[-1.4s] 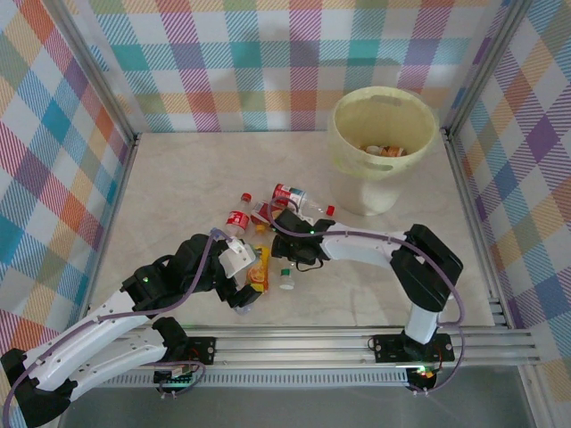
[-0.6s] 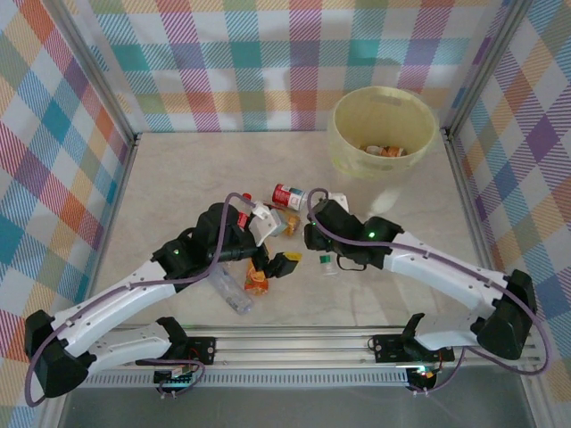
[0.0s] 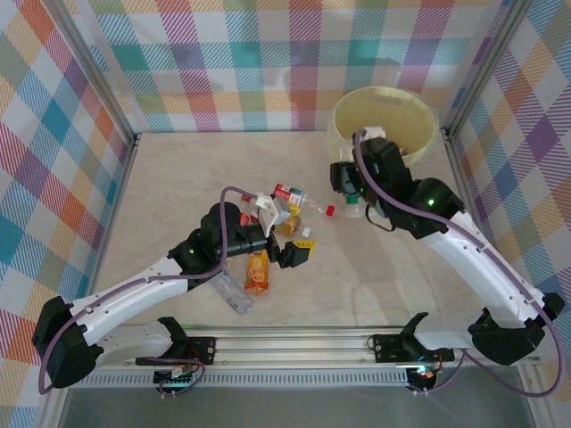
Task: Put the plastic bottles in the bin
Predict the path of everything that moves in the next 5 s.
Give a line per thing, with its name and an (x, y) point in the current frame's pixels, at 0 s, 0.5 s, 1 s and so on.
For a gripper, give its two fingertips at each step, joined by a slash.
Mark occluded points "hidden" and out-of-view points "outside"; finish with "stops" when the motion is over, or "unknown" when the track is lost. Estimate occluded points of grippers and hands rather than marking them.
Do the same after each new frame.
clear bottle with green label: (352, 180) (360, 167) (369, 153) (377, 143) (383, 147) (390, 151) stops
orange juice bottle: (258, 262) (258, 262) (258, 262) (258, 262) (258, 262) (258, 262) (258, 262) (258, 262) (258, 262) (261, 262) (276, 249)
robot's left gripper: (300, 212)/(315, 243) (298, 212)/(313, 243) (296, 214)/(312, 246) (296, 216)/(312, 247) (296, 216)/(312, 248) (294, 215)/(310, 247) (245, 241)/(263, 274) (217, 257)/(237, 289) (217, 257)/(237, 289) (217, 257)/(237, 289) (220, 254)/(241, 286)
robot's right gripper: (340, 166)/(364, 165) (364, 109)/(389, 112) (380, 102)/(403, 108) (369, 118)/(400, 127) (372, 130)/(404, 138) (356, 186)/(383, 192) (308, 237)/(333, 238) (268, 261)/(292, 262) (244, 270)/(271, 272) (246, 272)/(269, 275) (265, 268)/(284, 269)

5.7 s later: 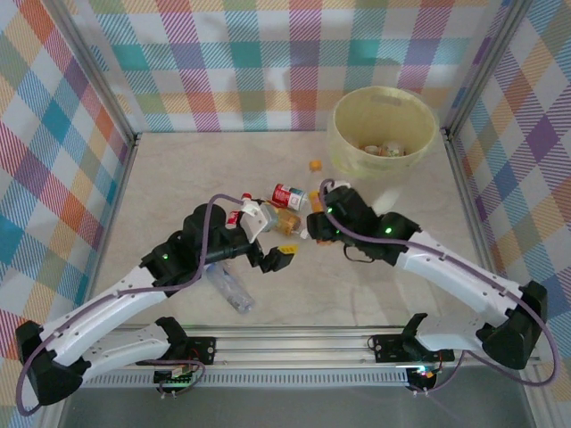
orange juice bottle: (320, 206) (350, 145) (372, 116) (383, 126) (375, 144) stops
robot's left gripper: (278, 213)/(296, 247) (290, 211)/(307, 243) (285, 213)/(304, 242) (277, 207)/(300, 232) (280, 210)/(301, 238) (282, 210)/(302, 240) (252, 234)/(272, 264) (216, 242)/(244, 265) stops
robot's right gripper: (314, 220)/(333, 217) (346, 154)/(368, 153) (365, 123)/(386, 125) (374, 129)/(398, 133) (374, 129)/(403, 133) (373, 154)/(402, 155) (327, 205)/(353, 197) (293, 230)/(316, 217) (276, 225)/(298, 210) (273, 230)/(294, 215) (276, 232)/(291, 220)

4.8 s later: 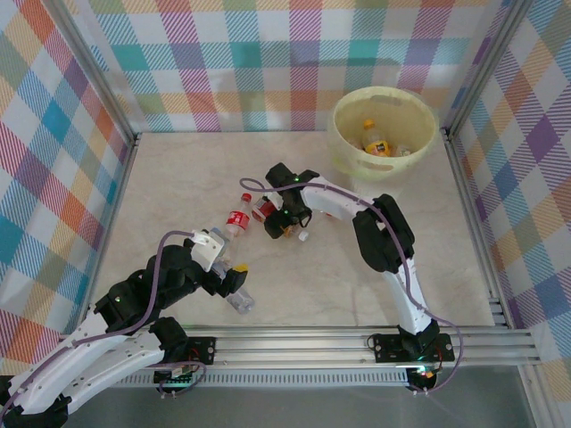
tea bottle with red and gold label: (278, 219) (276, 213) (283, 186) (317, 148) (362, 116) (374, 115) (364, 130) (358, 141) stops
robot's left gripper: (216, 241)/(245, 264) (216, 241)/(244, 264) (236, 216)/(264, 243) (276, 195)/(300, 225) (288, 204)/(308, 232) (290, 206)/(309, 234) (289, 208)/(308, 235) (289, 208)/(308, 236) (280, 205)/(302, 234) (245, 227)/(268, 257) (222, 242)/(247, 269)
robot's right gripper: (275, 233)/(293, 219) (276, 232)/(290, 221) (277, 204)/(294, 192) (310, 157)/(332, 148) (362, 114)/(388, 113) (361, 127)/(383, 128) (360, 136)/(389, 140) (367, 130)/(400, 133) (328, 179)/(358, 168) (305, 201)/(331, 186) (292, 200)/(315, 182)

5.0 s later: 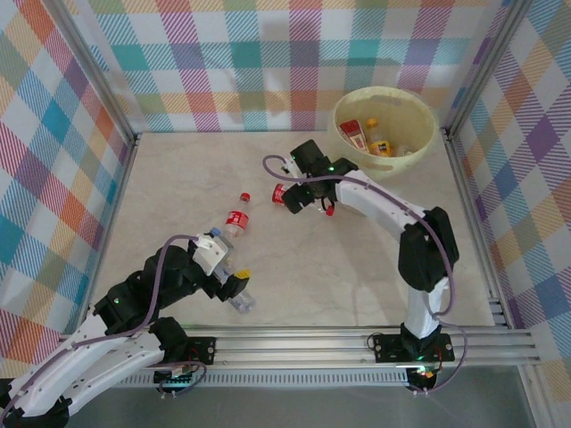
water bottle with red and white label: (298, 200) (298, 200) (298, 200) (297, 203) (295, 204) (297, 203) (301, 192) (315, 161) (351, 121) (383, 100) (378, 119)
robot's left gripper: (222, 242)/(248, 269) (217, 242)/(243, 269) (218, 243)/(244, 269) (218, 243)/(244, 269) (218, 243)/(244, 269) (217, 243)/(244, 269) (240, 225)/(265, 254) (279, 200)/(301, 229) (287, 210)/(306, 235) (280, 207)/(301, 230) (279, 206)/(300, 229)
robot's right gripper: (293, 200)/(315, 182) (286, 198)/(307, 182) (284, 203)/(303, 191) (285, 207)/(302, 196) (285, 211)/(300, 200) (288, 212)/(302, 204) (291, 195)/(305, 189) (303, 169)/(320, 162) (334, 122)/(356, 119) (373, 92)/(393, 96) (369, 114)/(387, 119)

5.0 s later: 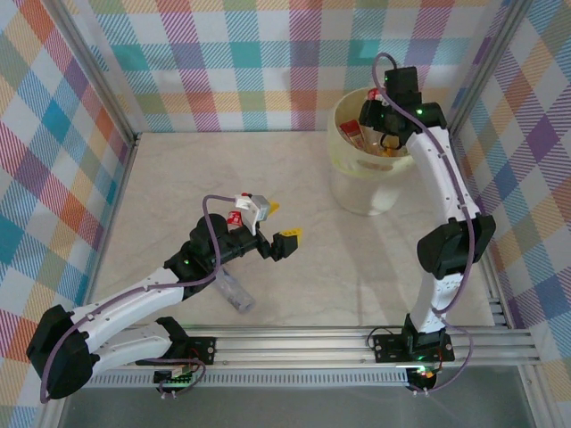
water bottle with red and white label: (378, 119) (386, 129) (393, 132) stops
cola bottle with red cap: (235, 230) (235, 230) (235, 230) (235, 230) (235, 230) (235, 230) (235, 230) (235, 230) (236, 230) (239, 230) (257, 216)
robot's left gripper: (279, 206)/(300, 229) (281, 208)/(302, 231) (282, 208)/(303, 231) (283, 206)/(304, 230) (273, 185)/(303, 203) (250, 207)/(281, 225) (231, 225)/(261, 240) (219, 235)/(245, 241) (219, 242)/(242, 247) (222, 246)/(241, 250) (243, 234)/(255, 235)
robot's right gripper: (368, 115)/(387, 119) (363, 120)/(393, 128) (367, 129)/(400, 135) (370, 138)/(404, 143) (362, 164)/(392, 167) (362, 228)/(384, 225) (361, 255)/(382, 251) (358, 256)/(378, 254) (358, 253)/(378, 254) (358, 253)/(377, 255) (360, 248)/(380, 253)

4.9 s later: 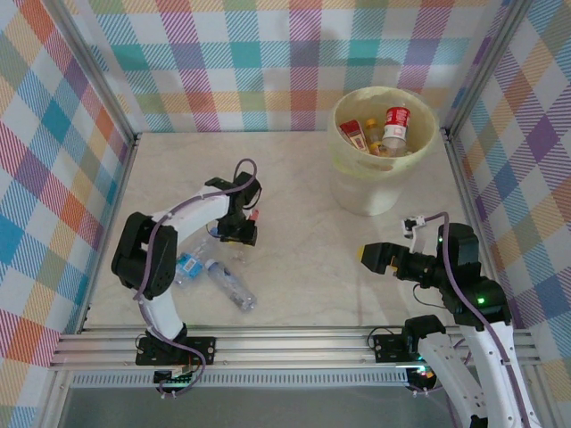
cola bottle with red cap: (246, 225) (302, 184) (335, 202) (342, 217) (343, 220) (344, 222) (352, 221) (382, 188) (398, 141) (392, 118) (388, 104)
robot's left gripper: (235, 242)/(248, 244) (293, 209)/(302, 211) (326, 227)/(331, 229) (330, 242)/(334, 245) (331, 244)/(334, 247) (331, 247)/(334, 250) (326, 241)/(337, 252) (282, 227)/(302, 248) (232, 229)/(257, 253) stops
robot's right gripper: (359, 250)/(379, 254) (362, 236)/(379, 244) (354, 219)/(367, 226) (348, 206)/(359, 211) (339, 206)/(350, 211) (340, 206)/(349, 211) (347, 211)/(356, 215) (382, 176)/(399, 181) (391, 111)/(413, 116) (387, 82)/(409, 86) (369, 100)/(387, 106)

